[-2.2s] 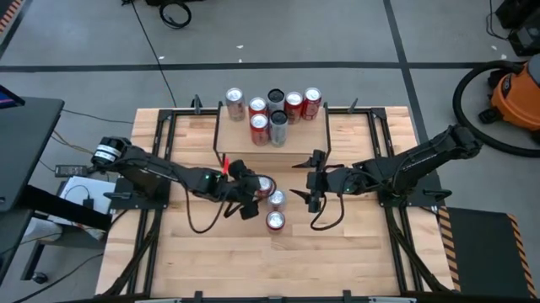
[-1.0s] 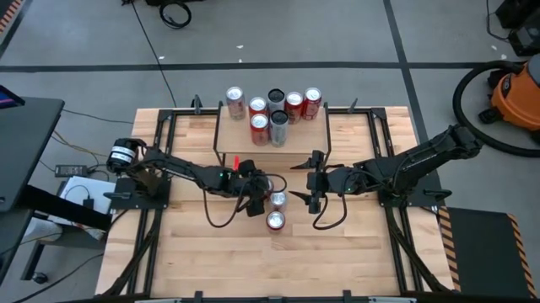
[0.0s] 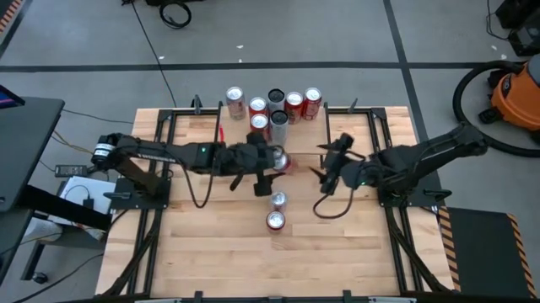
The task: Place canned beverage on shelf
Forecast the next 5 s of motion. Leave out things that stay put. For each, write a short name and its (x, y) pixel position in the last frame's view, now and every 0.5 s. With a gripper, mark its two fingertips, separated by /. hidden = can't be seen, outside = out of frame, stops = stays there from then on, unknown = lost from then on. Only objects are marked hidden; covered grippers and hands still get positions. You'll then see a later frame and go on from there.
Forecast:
red soda can: (281, 162) (299, 155) (313, 150) (313, 152) (313, 154) (314, 157) (315, 155) (316, 154) (310, 144) (305, 138) (305, 137)
robot's left gripper: (280, 152)/(283, 171) (300, 138)/(304, 158) (312, 137)/(316, 155) (309, 139)/(313, 157) (310, 141)/(313, 160) (310, 143)/(313, 162) (308, 141)/(311, 167) (283, 154)/(286, 181) (251, 180)/(257, 206) (235, 181)/(242, 206) (231, 185)/(237, 211)
robot's right gripper: (309, 168)/(317, 147) (324, 160)/(333, 140) (328, 161)/(338, 142) (323, 163)/(332, 144) (313, 168)/(321, 145) (307, 164)/(313, 146) (308, 165)/(313, 147) (310, 161)/(317, 143) (302, 144)/(312, 129) (299, 143)/(311, 130) (297, 144)/(310, 132)

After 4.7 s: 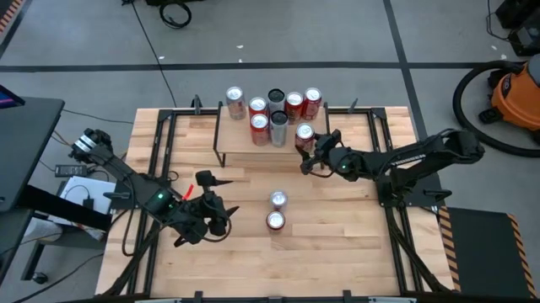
red soda can: (305, 138) (306, 137) (309, 135) (308, 136) (310, 130) (313, 123) stops
robot's left gripper: (233, 181)/(239, 206) (231, 185)/(237, 211) (231, 185)/(237, 211) (231, 185)/(237, 211) (231, 185)/(237, 211) (231, 185)/(237, 211) (231, 185)/(237, 211) (231, 185)/(237, 211) (231, 185)/(237, 211) (231, 189)/(236, 215) (235, 195)/(239, 222)
robot's right gripper: (297, 145)/(309, 133) (297, 144)/(311, 131) (300, 139)/(316, 123) (303, 146)/(317, 130) (308, 141)/(323, 126) (311, 133)/(328, 120) (312, 131)/(329, 118) (312, 130)/(329, 118) (310, 128)/(326, 114) (306, 146)/(320, 130) (292, 200)/(297, 178)

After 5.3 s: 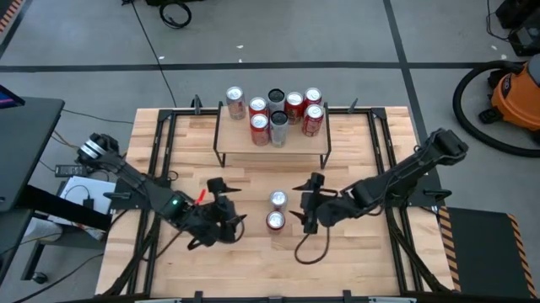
silver soda can: (278, 202) (274, 201) (270, 201) (267, 200) (266, 200) (266, 200) (266, 199) (254, 186) (238, 160) (233, 136) (231, 130)
robot's left gripper: (241, 190)/(246, 215) (252, 179)/(261, 200) (251, 177)/(259, 198) (247, 188)/(252, 210) (256, 188)/(259, 211) (263, 186)/(264, 207) (266, 189)/(266, 205) (257, 180)/(258, 197) (238, 148)/(241, 166) (230, 124)/(233, 140) (231, 119)/(235, 134)
robot's right gripper: (290, 210)/(293, 189) (294, 208)/(299, 189) (286, 201)/(291, 183) (274, 204)/(277, 185) (284, 205)/(287, 185) (292, 211)/(296, 191) stops

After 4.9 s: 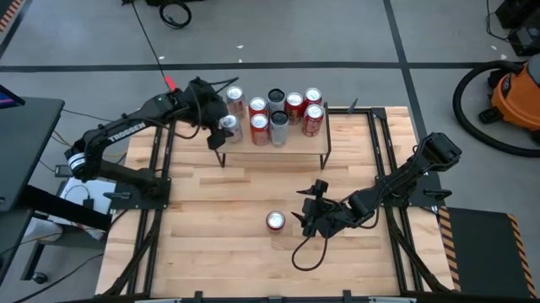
red soda can: (275, 222) (275, 222) (275, 222) (275, 222) (275, 222) (275, 222) (275, 222) hidden hidden hidden (290, 173)
robot's left gripper: (230, 119)/(233, 135) (232, 119)/(237, 135) (229, 116)/(236, 134) (230, 114)/(236, 134) (233, 113)/(238, 136) (230, 158)/(231, 183) (235, 190)/(233, 214) (235, 195)/(233, 219) stops
robot's right gripper: (292, 211)/(298, 192) (292, 211)/(298, 192) (292, 212)/(297, 192) (292, 212)/(297, 192) (292, 212)/(297, 192) (290, 218)/(295, 197) (278, 235)/(277, 213) (273, 237)/(268, 213) (275, 233)/(270, 211) (278, 219)/(275, 201) (289, 184)/(291, 164)

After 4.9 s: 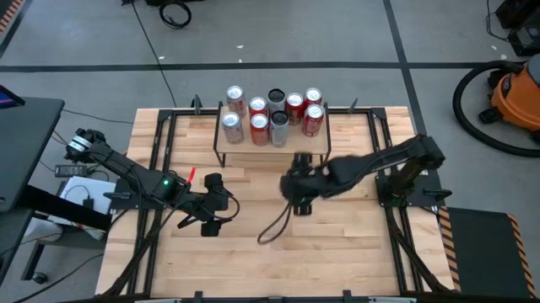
red soda can: hidden (293, 158) (297, 137) (294, 132) (293, 131) (293, 131) (294, 132) (297, 135) (298, 134) (296, 132) (295, 130)
robot's right gripper: (287, 193)/(288, 174) (294, 156)/(297, 137) (294, 142)/(299, 124) (291, 140)/(296, 122) (292, 140)/(296, 122) (291, 141)/(297, 120) (290, 139)/(296, 117) (296, 146)/(304, 124) (301, 156)/(311, 137) (299, 150)/(308, 132) (300, 142)/(307, 128)

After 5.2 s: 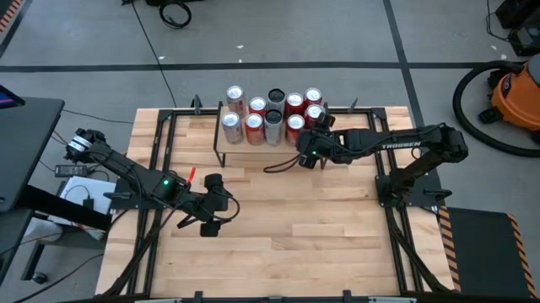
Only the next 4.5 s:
robot's right gripper: (301, 140)/(307, 128) (296, 140)/(303, 126) (288, 130)/(299, 109) (288, 127)/(298, 109) (290, 128)/(298, 115) (291, 129)/(292, 114) (290, 129)/(289, 114) (289, 130)/(292, 110) (290, 125)/(299, 108) (292, 127)/(300, 113)

